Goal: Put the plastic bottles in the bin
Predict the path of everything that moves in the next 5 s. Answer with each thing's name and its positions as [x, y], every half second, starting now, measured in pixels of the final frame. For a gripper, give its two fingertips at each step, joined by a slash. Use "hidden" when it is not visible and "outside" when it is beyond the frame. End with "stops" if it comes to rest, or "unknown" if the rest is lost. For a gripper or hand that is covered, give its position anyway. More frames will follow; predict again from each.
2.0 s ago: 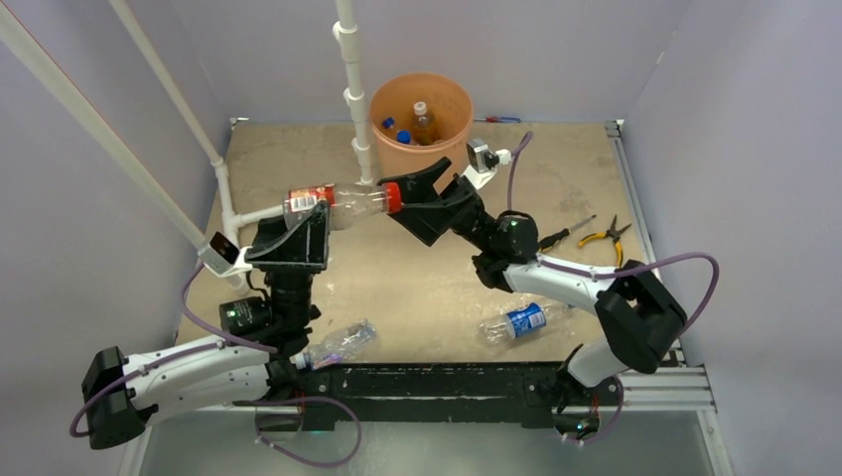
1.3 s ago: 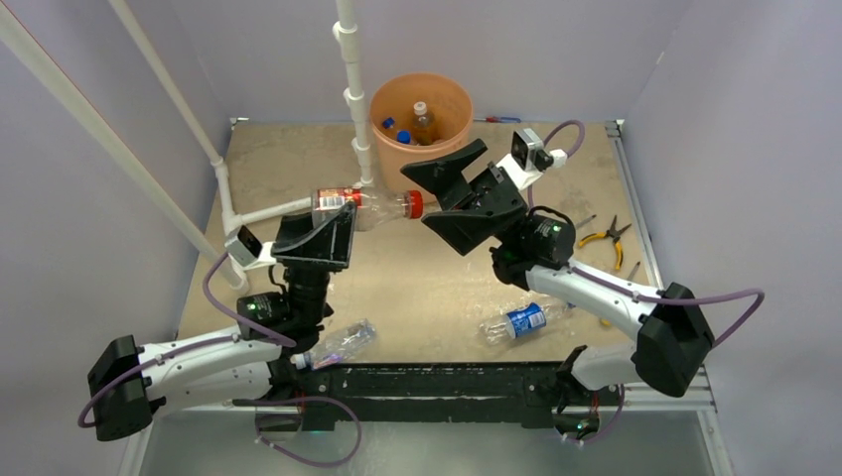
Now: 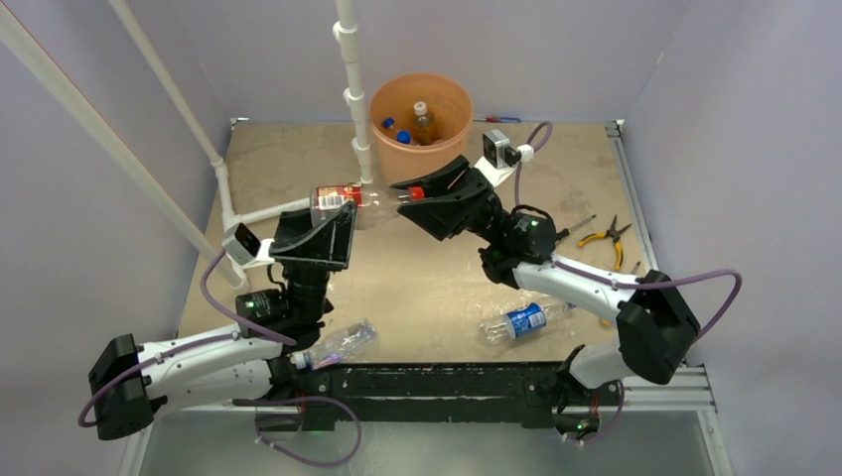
red-capped bottle with red label: [363, 205] [387, 213] [427, 189] [422, 231] [415, 238] [412, 237] [409, 237] [410, 238] [408, 237] [414, 207] [423, 154]
robot's left gripper: [352, 185]/[352, 202] [332, 196]/[337, 224] [378, 205]/[419, 230] [388, 221]/[415, 266] [403, 226]/[424, 272] [409, 226]/[425, 255] [414, 223]/[431, 251] [418, 224]/[436, 250] [424, 224]/[441, 251] [423, 223]/[441, 249] [382, 215]/[413, 254]
robot's right gripper: [399, 204]/[391, 189] [424, 214]/[419, 195] [420, 168]/[432, 155] [417, 230]/[431, 217] [411, 231]/[424, 217] [404, 236]/[415, 221] [403, 233]/[418, 209] [427, 231]/[445, 193] [392, 217]/[408, 188] [394, 211]/[404, 194] [407, 180]/[420, 166]

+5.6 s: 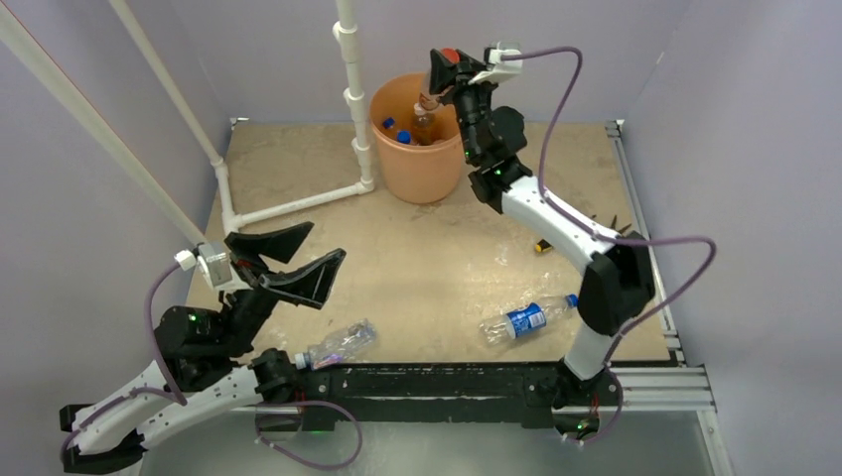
red-capped bottle with red label: [434, 85] [441, 99] [439, 113] [435, 124] [436, 131] stops
robot's left gripper: [313, 221]/[343, 248] [326, 229]/[356, 254] [349, 233]/[379, 257] [357, 237]/[387, 260] [361, 238]/[389, 261] [337, 237]/[368, 243] [341, 249]/[378, 245] [382, 274]/[420, 280] [477, 304]/[490, 347] [508, 304]/[510, 346] [504, 308]/[507, 346]
robot's right gripper: [437, 48]/[457, 48] [444, 53]/[462, 53] [434, 84]/[450, 83] [424, 96]/[444, 92] [414, 88]/[447, 83] [447, 55]/[482, 53] [509, 144]/[535, 148] [515, 230]/[539, 252] [545, 218]/[565, 239] [566, 213]/[584, 230] [582, 217]/[599, 230]

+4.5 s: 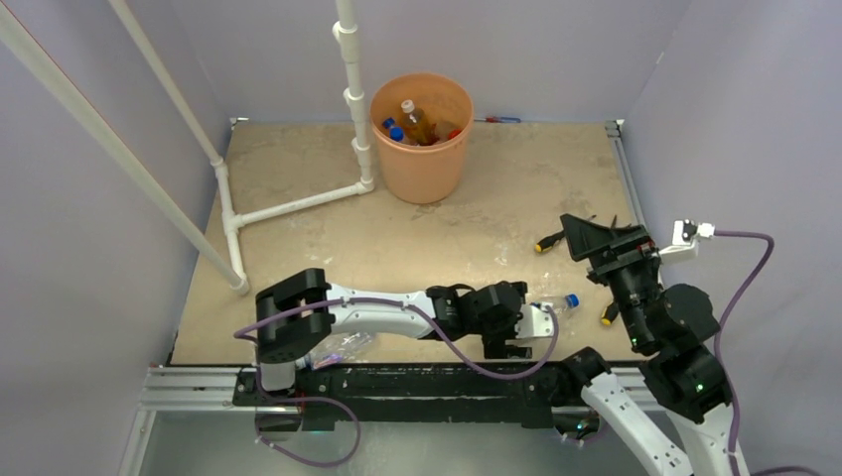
blue-capped bottle with blue label: [526, 320] [528, 317] [527, 311] [502, 288] [420, 236] [415, 238] [415, 238] [417, 237] [419, 236] [427, 240] [432, 243]
robot's left gripper: [509, 303]/[511, 345] [504, 308]/[507, 346] [502, 312]/[506, 335] [482, 292]/[488, 312] [408, 261]/[423, 279] [405, 262]/[419, 280] [404, 262]/[419, 280] [404, 261]/[419, 279] [389, 250]/[422, 283] [419, 236]/[453, 273] [442, 246]/[457, 264]
robot's right gripper: [567, 213]/[585, 230] [581, 217]/[599, 230] [579, 218]/[597, 231] [578, 211]/[597, 223] [524, 193]/[542, 187] [440, 194]/[451, 176] [428, 195]/[436, 181] [424, 187]/[428, 181] [436, 189]/[439, 179] [433, 194]/[438, 183] [436, 207]/[440, 191]

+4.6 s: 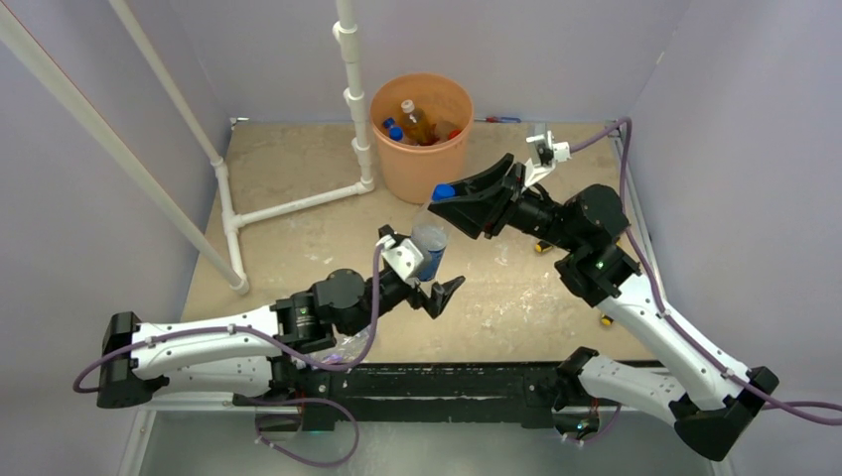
blue-capped bottle with blue label: [429, 242] [433, 243] [437, 245] [429, 186] [420, 116] [434, 87] [432, 97] [427, 105] [430, 99] [433, 89] [422, 84]
robot's left gripper: [430, 239]/[463, 275] [443, 247]/[458, 265] [443, 248]/[458, 266] [422, 238]/[455, 276] [324, 233]/[361, 249] [318, 246]/[358, 253] [323, 247]/[364, 255] [325, 248]/[367, 256] stops
robot's right gripper: [431, 201]/[435, 188] [436, 211]/[442, 186] [434, 201]/[441, 180] [438, 176]/[443, 168] [445, 63]/[457, 61] [447, 31]/[460, 31] [431, 58]/[442, 56] [430, 71]/[441, 69] [434, 73]/[444, 71] [448, 46]/[460, 45] [428, 52]/[438, 50]

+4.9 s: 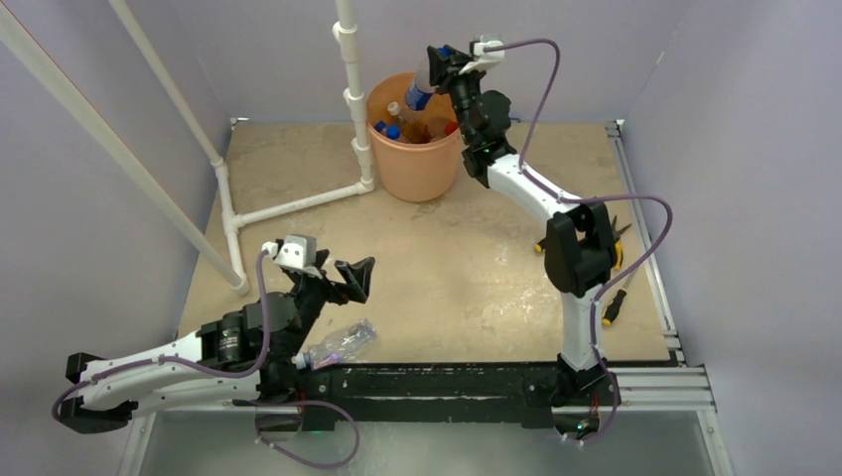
blue-capped bottle with blue label: [424, 83] [413, 90] [409, 98] [418, 99] [427, 79] [431, 99] [436, 118] stops
robot's left gripper: [330, 248]/[372, 257] [329, 247]/[372, 255] [330, 247]/[372, 255] [329, 247]/[370, 254] [335, 247]/[376, 255] [348, 249]/[389, 260] [348, 250]/[388, 261] [339, 252]/[379, 259] [311, 268]/[351, 255] [310, 296]/[344, 277] [310, 292]/[340, 274]
robot's right gripper: [431, 47]/[442, 45] [415, 58]/[425, 55] [402, 62]/[412, 59] [425, 81]/[435, 79] [436, 33]/[448, 32] [433, 69]/[444, 68] [420, 95]/[453, 91] [437, 71]/[480, 69] [457, 146]/[493, 134] [411, 286]/[433, 269] [367, 329]/[385, 310]

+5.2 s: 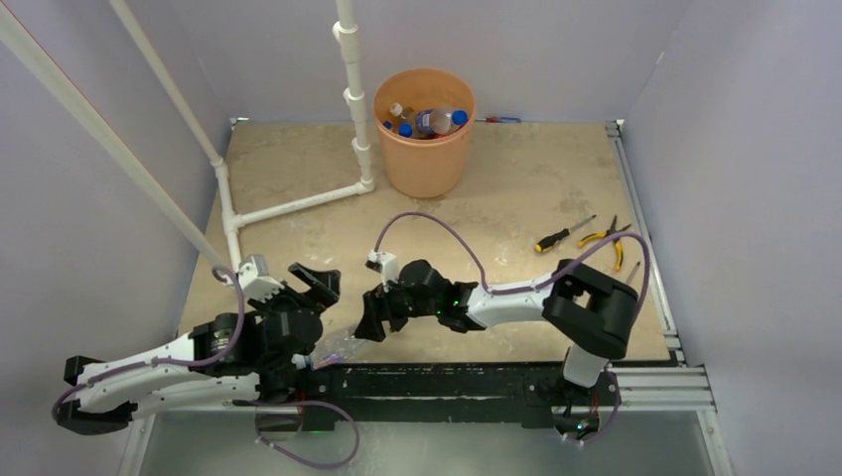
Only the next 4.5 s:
clear bottle with white cap: [338, 346] [337, 347] [371, 340] [408, 304] [426, 299] stops
robot's left gripper: [307, 290]/[336, 271] [300, 291]/[328, 271] [300, 291]/[327, 272] [318, 288]/[349, 274] [341, 287]/[373, 278] [347, 289]/[379, 280] [347, 290]/[379, 282] [360, 305]/[393, 301] [374, 302]/[404, 295] [388, 300]/[413, 296]
robot's right gripper: [356, 332]/[372, 317] [358, 331]/[367, 325] [397, 321]/[399, 320] [440, 299]/[443, 299] [454, 310]/[456, 311] [445, 303]/[464, 315] [434, 275]/[462, 277] [433, 264]/[454, 263] [434, 282]/[452, 280] [437, 304]/[450, 302]

